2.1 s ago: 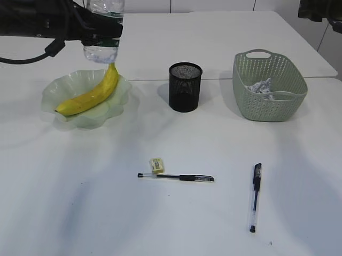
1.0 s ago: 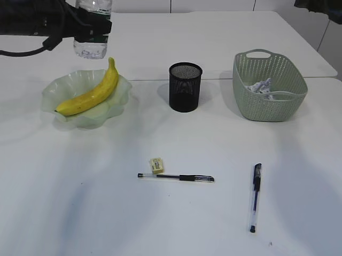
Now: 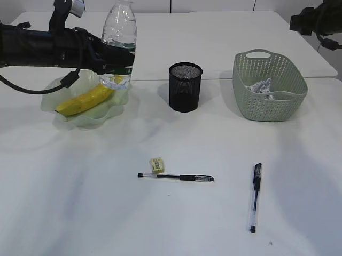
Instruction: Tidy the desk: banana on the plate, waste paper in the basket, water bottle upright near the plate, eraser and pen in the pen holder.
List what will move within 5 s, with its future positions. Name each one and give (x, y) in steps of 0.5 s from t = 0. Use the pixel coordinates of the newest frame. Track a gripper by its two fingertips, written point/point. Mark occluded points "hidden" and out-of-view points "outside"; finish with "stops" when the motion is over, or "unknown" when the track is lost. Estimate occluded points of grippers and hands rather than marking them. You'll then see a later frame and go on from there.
clear water bottle with green label: (119, 43) (124, 60) (106, 76) (90, 99) (79, 115) (78, 116) (81, 122) (82, 122) stops
robot's left gripper: (120, 48)/(128, 54) (127, 66)/(132, 73) (108, 82)/(113, 88) (97, 109)/(102, 116) (83, 119)/(88, 128) (82, 116)/(88, 127) (85, 125)/(90, 136) (88, 128)/(93, 138) (88, 129)/(93, 138) (89, 124)/(94, 134) (89, 123)/(94, 135)
robot's right gripper: (293, 24)/(306, 24) (295, 25)/(308, 22) (299, 22)/(312, 19) (301, 21)/(314, 17) (305, 19)/(318, 15) (305, 18)/(319, 15) (306, 18)/(319, 14) stops

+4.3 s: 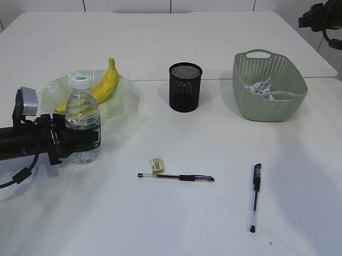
clear water bottle with green label: (83, 121) (84, 121) (84, 120) (85, 120) (84, 118) (84, 117) (88, 118) (93, 119) stops
robot's left gripper: (89, 128)/(94, 137) (89, 123)/(94, 134) (90, 124)/(95, 135) (91, 127)/(95, 139) (90, 125)/(95, 135) (90, 124)/(95, 134) (90, 124)/(95, 134) (98, 125)/(103, 135) stops

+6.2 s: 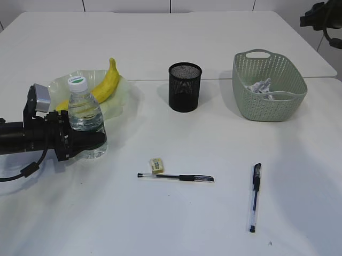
robot's left gripper: (99, 125)/(105, 137) (99, 125)/(105, 138) (98, 124)/(104, 136) (96, 116)/(103, 129) (95, 109)/(102, 122) (92, 96)/(99, 110) (90, 84)/(98, 98) (89, 78)/(97, 93) (86, 60)/(94, 75) (78, 32)/(88, 49) (67, 9)/(79, 25)
robot's right gripper: (310, 16)/(323, 12) (310, 16)/(323, 12) (310, 16)/(323, 12) (310, 16)/(323, 12) (310, 16)/(323, 12) (310, 16)/(323, 12) (310, 16)/(323, 12) (310, 16)/(323, 12) (309, 15)/(323, 12) (305, 15)/(318, 13) (282, 20)/(294, 18)

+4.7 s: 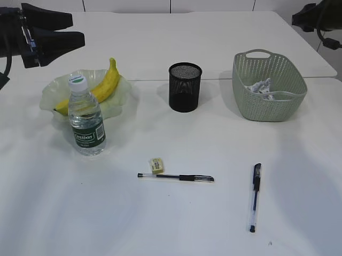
robot's left gripper: (74, 20)/(85, 37) (60, 2)/(74, 17) outside outside outside outside outside outside stops
robot's right gripper: (296, 19)/(309, 17) (273, 18)/(283, 16) (256, 36)/(262, 39) (254, 35)/(260, 43) (242, 42)/(250, 50) (219, 76)/(231, 81) (204, 91)/(219, 92) (193, 104)/(208, 106) (163, 129)/(178, 131) (140, 132)/(156, 135) (153, 132)/(169, 134)

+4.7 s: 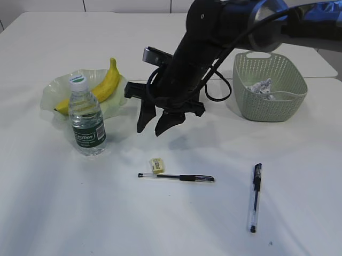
small yellow eraser: (157, 165) (157, 165) (157, 165) (157, 165) (157, 165) (157, 165) (157, 165) (157, 165) (158, 165) (165, 164) (166, 163)
robot's right gripper: (139, 128)/(155, 131) (151, 139)/(170, 140) (140, 161)/(160, 160) (143, 157)/(162, 155) (144, 156)/(163, 155) (144, 156)/(163, 155) (144, 160)/(163, 159) (147, 166)/(165, 164) (150, 167)/(169, 164) (158, 166)/(176, 162) (158, 164)/(176, 159)

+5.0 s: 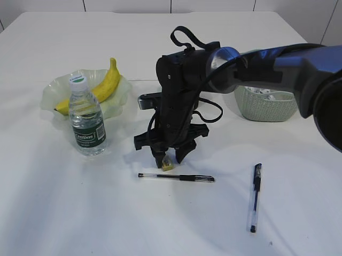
small yellow eraser: (166, 163) (169, 163) (171, 163) (161, 132) (172, 100) (182, 67) (188, 51) hidden hidden hidden hidden
robot's right gripper: (158, 163)/(176, 159) (163, 165)/(175, 162) (165, 164)/(173, 162) (155, 132)/(163, 131) (157, 82)/(165, 80) (169, 55)/(177, 53) (189, 38)/(197, 37) (189, 38)/(196, 37) (187, 50)/(194, 49) (186, 61)/(193, 60) (183, 62)/(195, 61)

